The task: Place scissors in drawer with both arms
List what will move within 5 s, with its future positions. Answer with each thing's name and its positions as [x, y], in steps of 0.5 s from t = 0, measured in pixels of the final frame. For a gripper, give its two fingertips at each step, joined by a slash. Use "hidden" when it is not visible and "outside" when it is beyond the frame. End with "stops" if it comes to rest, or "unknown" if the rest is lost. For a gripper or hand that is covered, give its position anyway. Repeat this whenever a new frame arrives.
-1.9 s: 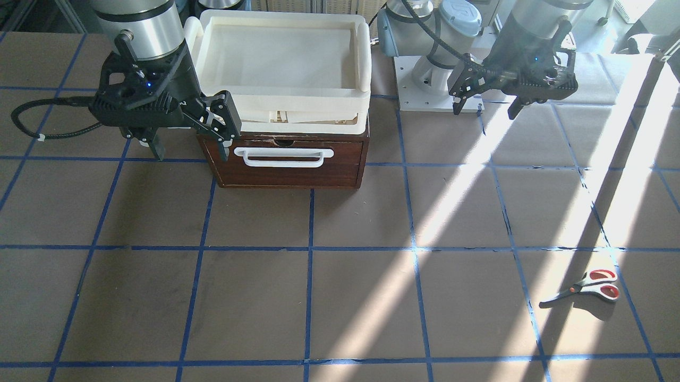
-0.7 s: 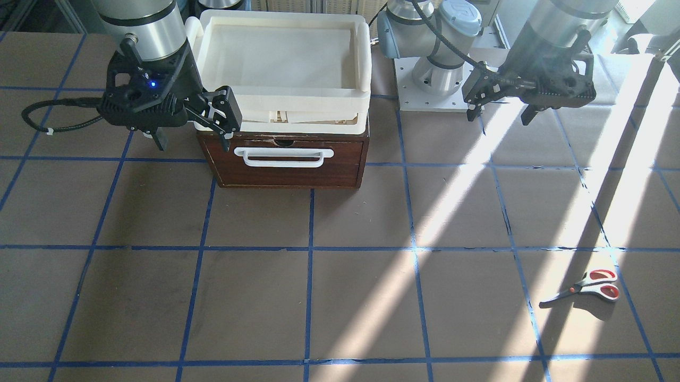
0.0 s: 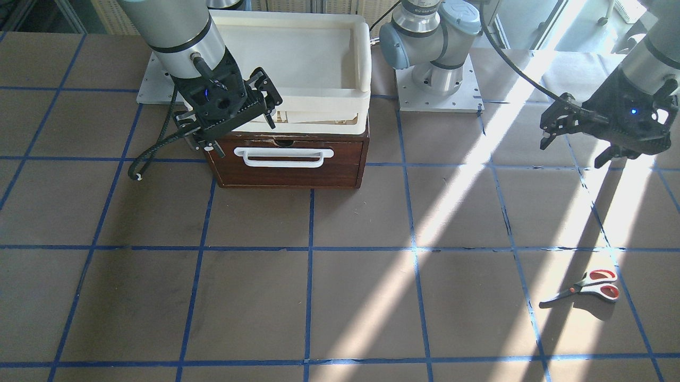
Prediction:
robot's left gripper: [591, 166]/[542, 149] [606, 213]/[565, 184] [620, 260]/[586, 225] [613, 284]/[587, 247] [602, 292]/[580, 256] [598, 298]/[576, 263] [590, 305]/[569, 270] [590, 307]/[570, 273] [582, 299]/[574, 284] [586, 301]/[579, 289] [588, 305]/[581, 292]
robot's right gripper: [271, 125]/[225, 151] [281, 133]/[251, 171] [275, 133]/[263, 177] [282, 143]/[283, 185] [279, 151]/[286, 191] [283, 152]/[289, 192] [285, 152]/[289, 192] [284, 152]/[288, 191] [285, 154]/[288, 192] [284, 158]/[287, 190] [286, 164]/[288, 193]

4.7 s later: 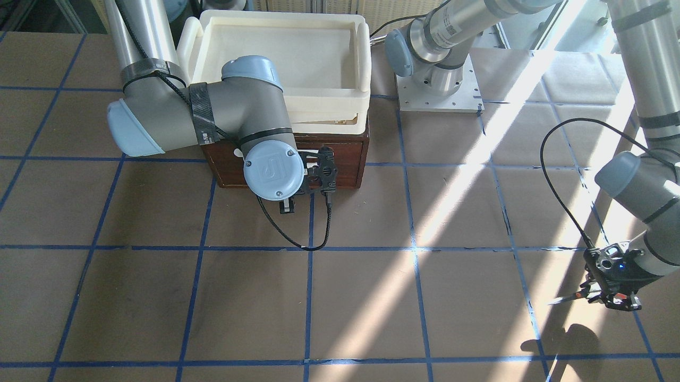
scissors with red and grey handles: [596, 294] [594, 296] [591, 297] [590, 298] [590, 298] [590, 298] [587, 298] [574, 296] [561, 294] [537, 287] [508, 276]
wooden drawer with white handle: [286, 149] [285, 153] [285, 158] [284, 164] [283, 172] [283, 180] [283, 186] stops
robot's left gripper: [588, 302]/[581, 289] [585, 306]/[579, 292] [583, 305]/[576, 291] [580, 305]/[573, 291] [579, 306]/[572, 292] [579, 306]/[572, 292] [579, 306]/[572, 292] [573, 307]/[567, 292] [556, 304]/[551, 289] [534, 299]/[529, 284] [502, 282]/[497, 267]
robot's right gripper: [284, 159]/[287, 190] [288, 172]/[290, 201] [287, 188]/[289, 218] [288, 203]/[290, 233] [289, 217]/[290, 246] [288, 232]/[290, 261] [290, 241]/[291, 269] [289, 244]/[290, 272] [284, 246]/[283, 275] [287, 242]/[285, 285] [285, 229]/[273, 276]

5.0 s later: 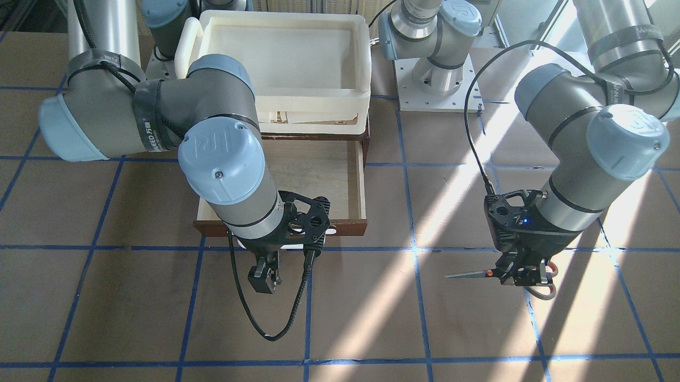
scissors with red and grey handles: [511, 277] [450, 248] [389, 220] [329, 191] [315, 181] [314, 184] [314, 190] [314, 195] stops
robot's left gripper: [504, 283]/[499, 268] [460, 261]/[456, 246] [393, 234]/[390, 220] [325, 199]/[323, 186] [308, 185]/[307, 172] [308, 189]/[307, 177] [308, 192]/[307, 178] [312, 195]/[307, 166] [340, 182]/[313, 154] [426, 179]/[376, 159] [496, 160]/[441, 150]
robot's right gripper: [285, 230]/[274, 277] [265, 183]/[228, 221] [246, 131]/[194, 152] [211, 99]/[154, 109] [201, 94]/[143, 97] [203, 90]/[145, 90] [207, 92]/[150, 92] stops

